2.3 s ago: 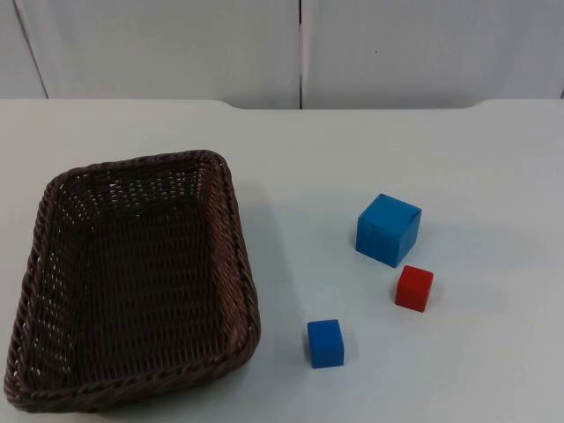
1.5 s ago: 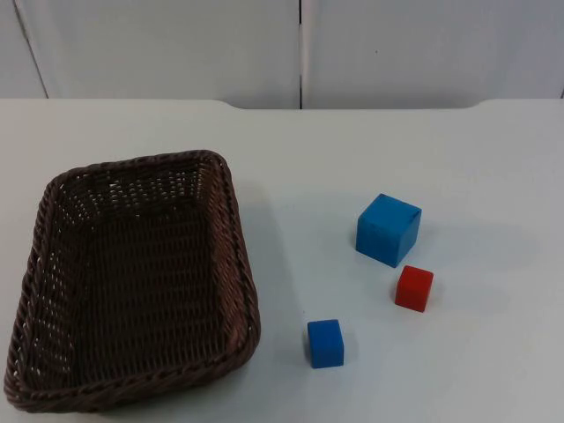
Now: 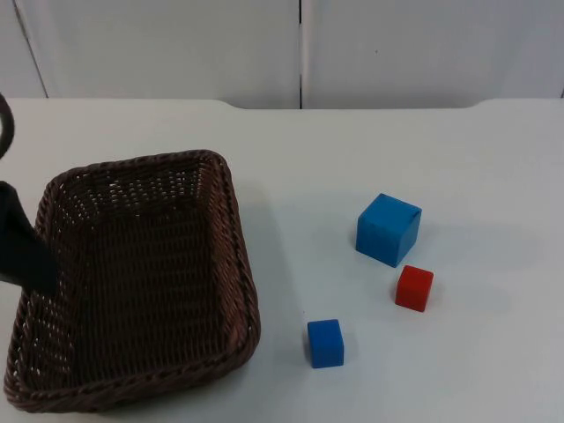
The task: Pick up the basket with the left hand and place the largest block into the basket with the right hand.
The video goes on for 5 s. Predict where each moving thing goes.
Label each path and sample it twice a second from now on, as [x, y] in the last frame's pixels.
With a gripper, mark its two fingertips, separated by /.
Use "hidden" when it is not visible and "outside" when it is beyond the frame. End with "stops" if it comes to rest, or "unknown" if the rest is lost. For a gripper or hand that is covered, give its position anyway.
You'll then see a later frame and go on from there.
brown wicker basket: [134, 281] [134, 281] [134, 281] [134, 281] [134, 281] [134, 281] [142, 269] [152, 249] [146, 235] [144, 249] [144, 249]
robot's left gripper: outside/[35, 278] outside/[68, 283] outside/[81, 289] [8, 308]/[93, 275] [34, 279]/[111, 249] [42, 301]/[117, 274] [74, 295]/[88, 289] [84, 250]/[95, 245] [68, 237]/[79, 232] [64, 243]/[75, 239] [64, 243]/[75, 239]

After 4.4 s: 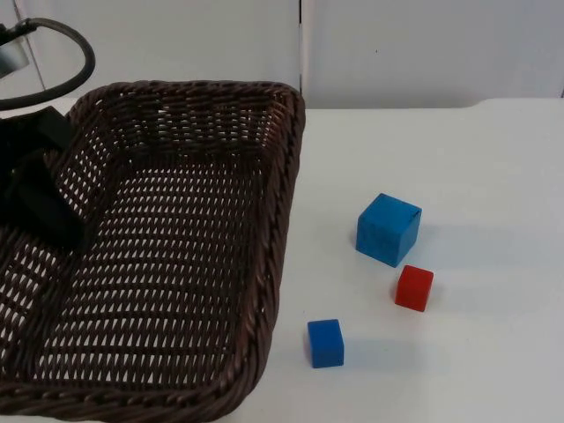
robot's right gripper: outside outside outside outside outside outside outside [450, 184]/[507, 147] [391, 196]/[434, 158] [373, 243]/[414, 205] [367, 255]/[408, 218]

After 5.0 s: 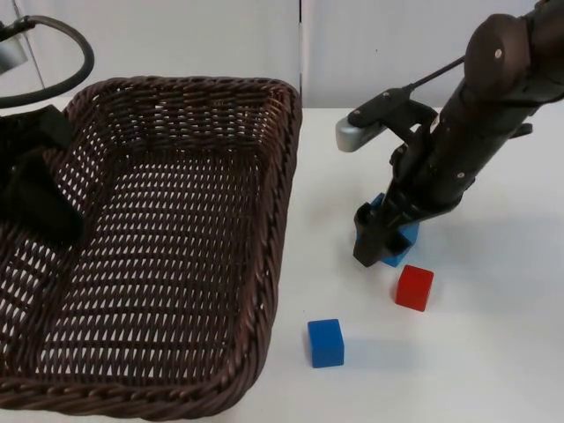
large blue block: [389, 230] [395, 147] [402, 64] [427, 8] [407, 3] [284, 27] [215, 83] [216, 150] [217, 203] stops
robot's right gripper: [367, 255]/[408, 218] [375, 247]/[400, 224] [390, 103]/[418, 82] outside outside [280, 6]/outside [194, 99]/[231, 79] [199, 145]/[239, 119] [213, 55]/[268, 18] outside [400, 57]/[456, 10]

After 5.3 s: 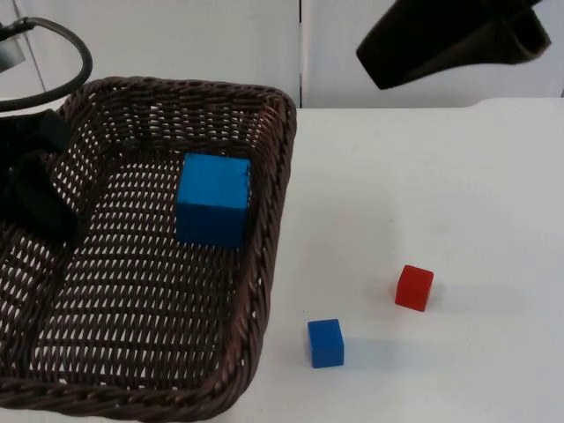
brown wicker basket: [135, 248] [131, 255] [137, 273] [141, 284] stops
large blue block: [213, 200] [204, 216] [203, 241] [204, 253] stops
robot's left gripper: [58, 236]/[69, 233] [56, 241]/[67, 239] [65, 266]/[75, 263] [77, 277]/[92, 274] [53, 271]/[125, 250] [15, 192]/[95, 173] outside/[39, 98] outside outside outside outside
robot's right gripper: [396, 55]/[455, 10] [393, 48]/[453, 5] [387, 35]/outside [387, 34]/outside [387, 33]/outside [380, 16]/outside [378, 11]/outside [391, 34]/outside [559, 128]/outside outside outside

